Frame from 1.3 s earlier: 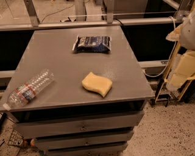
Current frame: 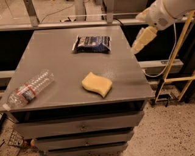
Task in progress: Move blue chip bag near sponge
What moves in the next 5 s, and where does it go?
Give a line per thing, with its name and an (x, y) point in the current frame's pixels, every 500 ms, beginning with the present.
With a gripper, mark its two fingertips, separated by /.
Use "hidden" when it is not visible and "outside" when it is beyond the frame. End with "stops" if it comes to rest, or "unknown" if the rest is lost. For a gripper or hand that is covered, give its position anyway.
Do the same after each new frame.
blue chip bag: (92, 44) (92, 44) (92, 44) (92, 44) (92, 44) (92, 44) (91, 43) (103, 40) (113, 39) (111, 48) (105, 61)
robot gripper: (133, 52)/(137, 18) (114, 46)/(122, 16) (100, 48)/(109, 20) (97, 50)/(107, 25) (94, 51)/(105, 30) (96, 50)/(103, 36) (97, 49)/(101, 41) (111, 42)/(113, 35) (121, 41)/(123, 34) (120, 48)/(122, 41) (115, 61)/(117, 53)

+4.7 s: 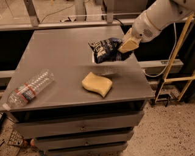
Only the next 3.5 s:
blue chip bag: (111, 51) (104, 64) (102, 67) (102, 68) (102, 72) stops
robot gripper: (119, 51)/(122, 44) (113, 64)/(116, 56) (112, 68)/(114, 59) (111, 69)/(113, 59) (110, 73)/(111, 59) (113, 78)/(113, 53) (123, 77)/(123, 47) (131, 74)/(133, 44)

